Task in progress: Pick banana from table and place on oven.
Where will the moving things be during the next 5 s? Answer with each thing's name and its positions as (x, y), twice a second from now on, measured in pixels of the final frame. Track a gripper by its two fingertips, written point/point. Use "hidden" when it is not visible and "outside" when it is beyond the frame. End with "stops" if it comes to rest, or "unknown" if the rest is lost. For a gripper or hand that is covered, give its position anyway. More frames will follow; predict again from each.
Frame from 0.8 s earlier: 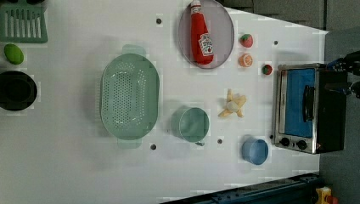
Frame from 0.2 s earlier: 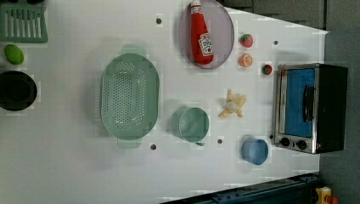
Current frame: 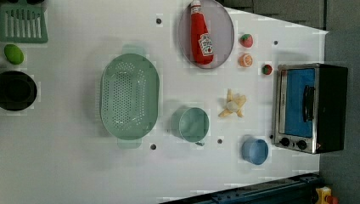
peeled toy banana: (233, 105) (233, 105) (233, 105) (234, 105) (236, 105) (251, 104) (279, 99) (337, 96) (358, 97) (356, 103) (351, 106)
robot gripper: outside (294, 101)/(306, 125) (256, 103)/(268, 123) (236, 104)/(246, 120) (228, 106)/(236, 117) (241, 106)/(249, 115) (270, 103)/(278, 112) (330, 96)/(338, 107) (354, 96)/(358, 105) (350, 103)/(356, 112) (343, 107)/(351, 117)

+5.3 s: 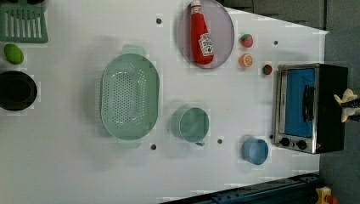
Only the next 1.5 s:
peeled toy banana: (348, 105) (334, 104) stops

